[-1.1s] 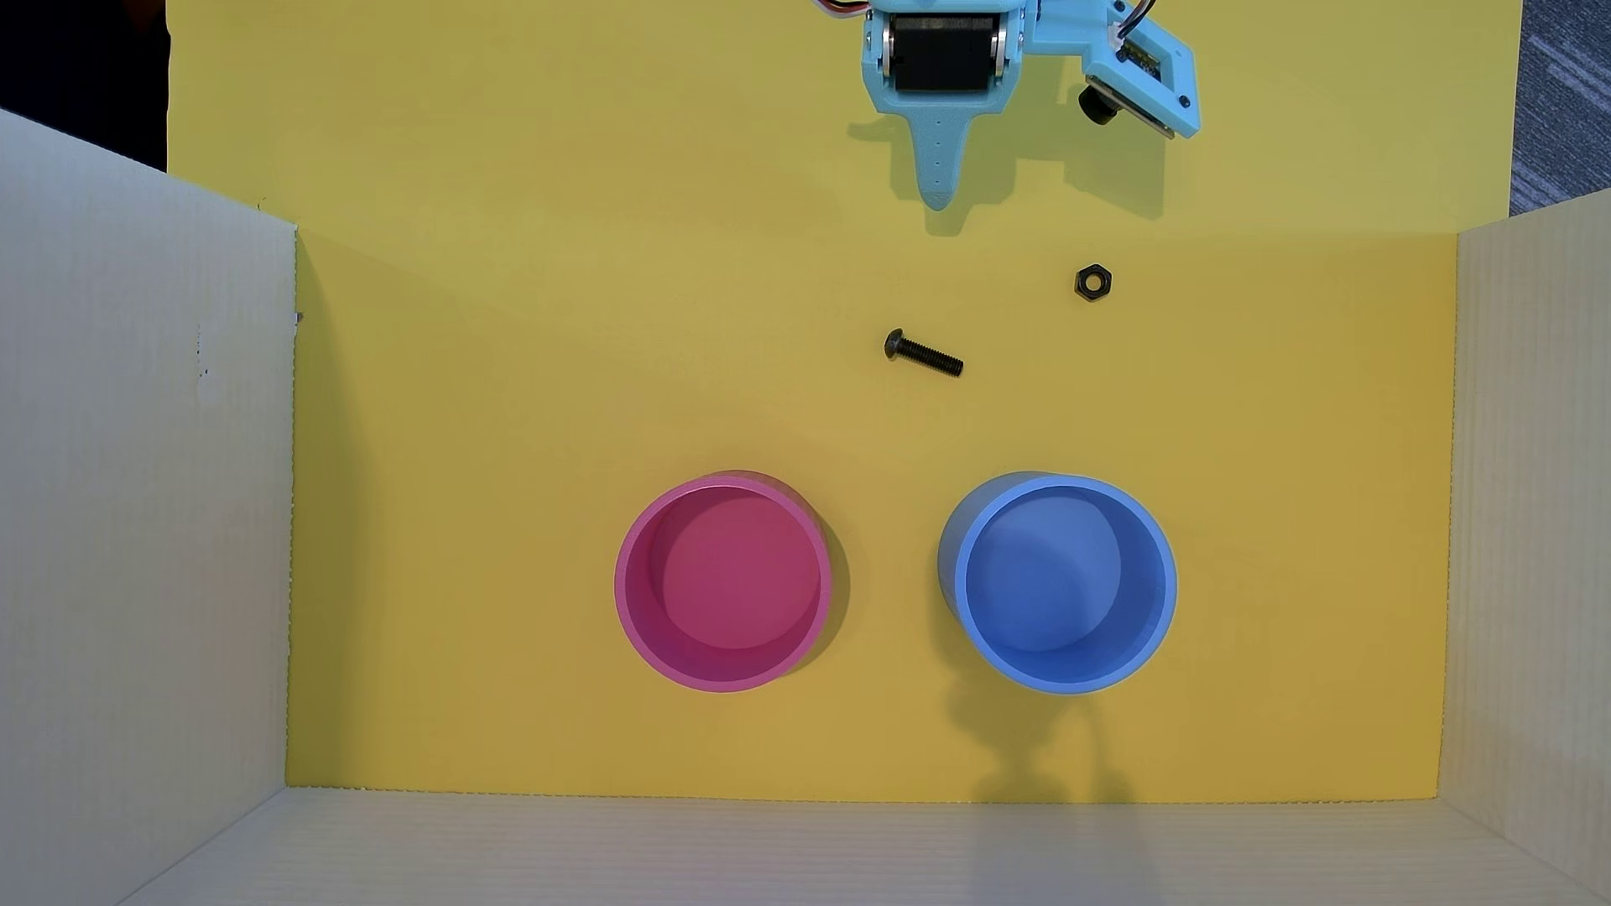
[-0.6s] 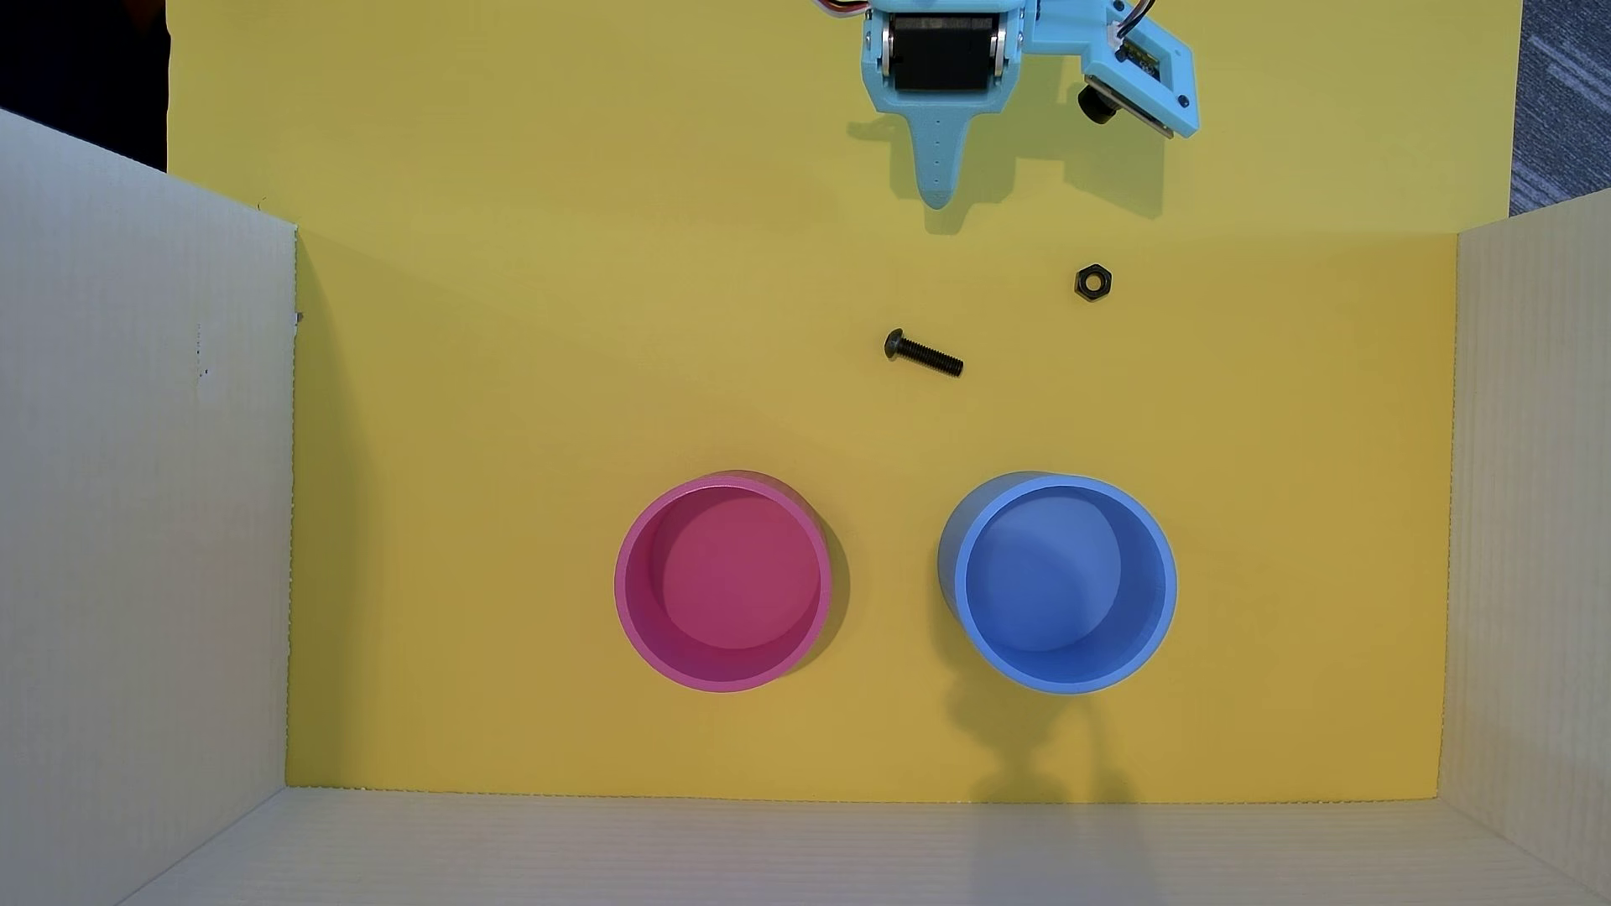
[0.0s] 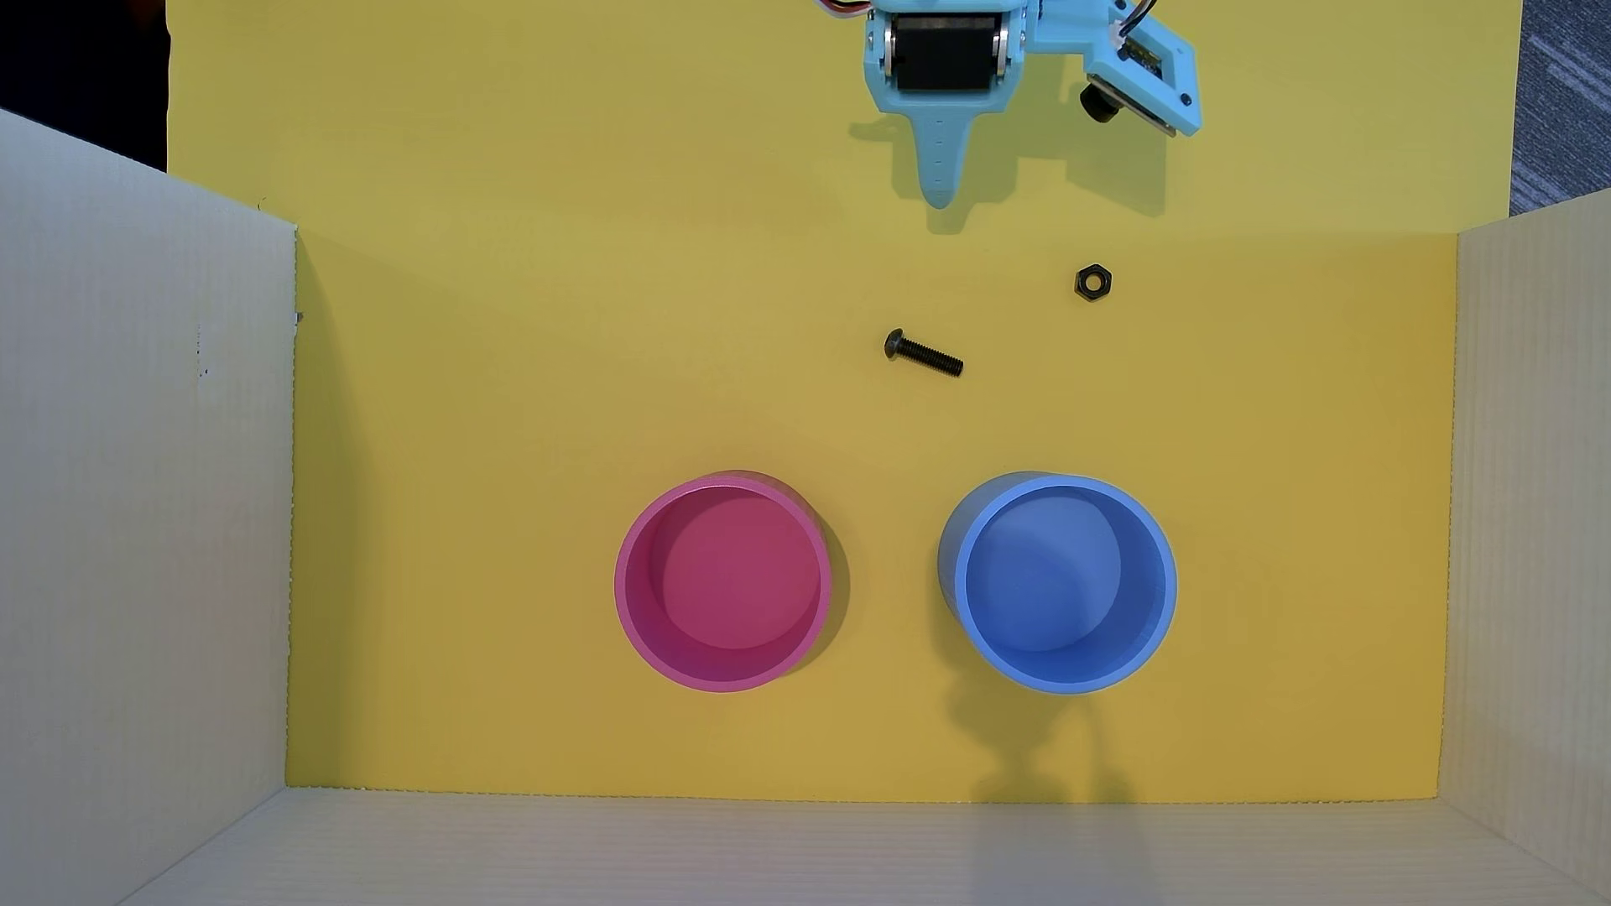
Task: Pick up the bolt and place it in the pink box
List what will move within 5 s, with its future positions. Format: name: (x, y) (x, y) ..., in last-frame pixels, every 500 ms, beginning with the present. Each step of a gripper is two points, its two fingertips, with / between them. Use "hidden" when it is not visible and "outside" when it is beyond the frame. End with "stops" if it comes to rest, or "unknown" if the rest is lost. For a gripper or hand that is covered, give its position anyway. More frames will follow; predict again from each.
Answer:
black bolt: (924, 355) (924, 355) (924, 355) (924, 355) hidden hidden hidden hidden (785, 483) (778, 513) (767, 564)
gripper: (934, 193)/(935, 194) (958, 208)/(958, 209) (975, 231)/(975, 232) (950, 275)/(950, 276) (925, 311)/(930, 375) (924, 318)/(924, 380) (917, 294)/(916, 355) (929, 296)/(929, 302) (858, 399)/(857, 406) (795, 532)/(794, 539) (790, 531)/(786, 551)

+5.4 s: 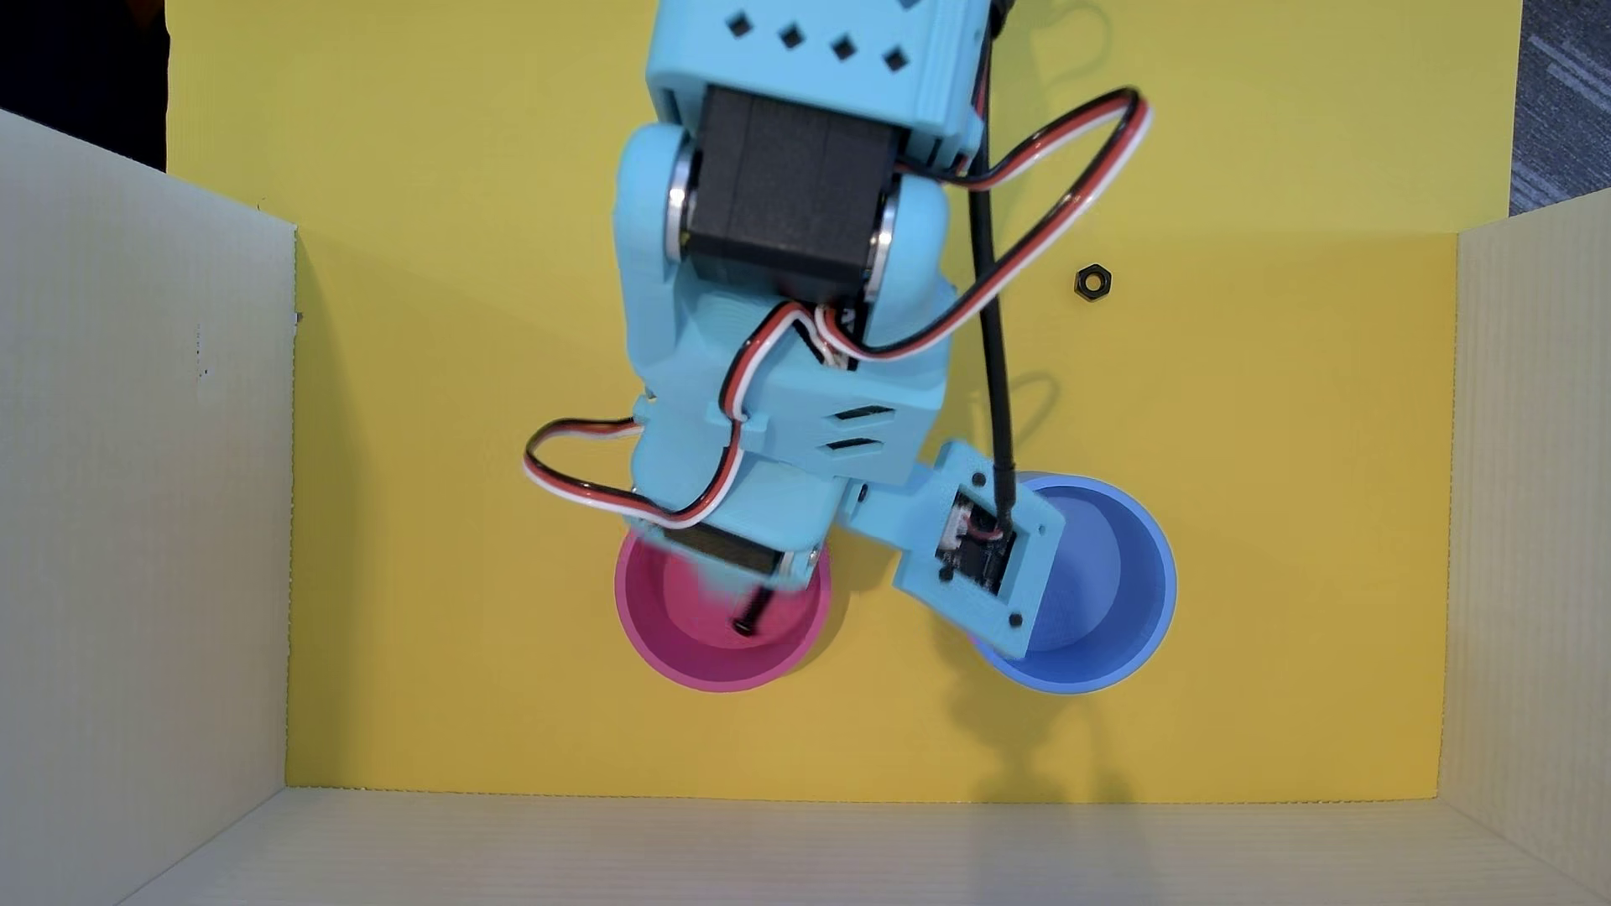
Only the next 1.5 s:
black bolt: (758, 604) (741, 574) (724, 544) (707, 513)
gripper: (794, 520)/(786, 562) (890, 361)/(890, 363) (977, 298)/(977, 298) (970, 227)/(970, 228)

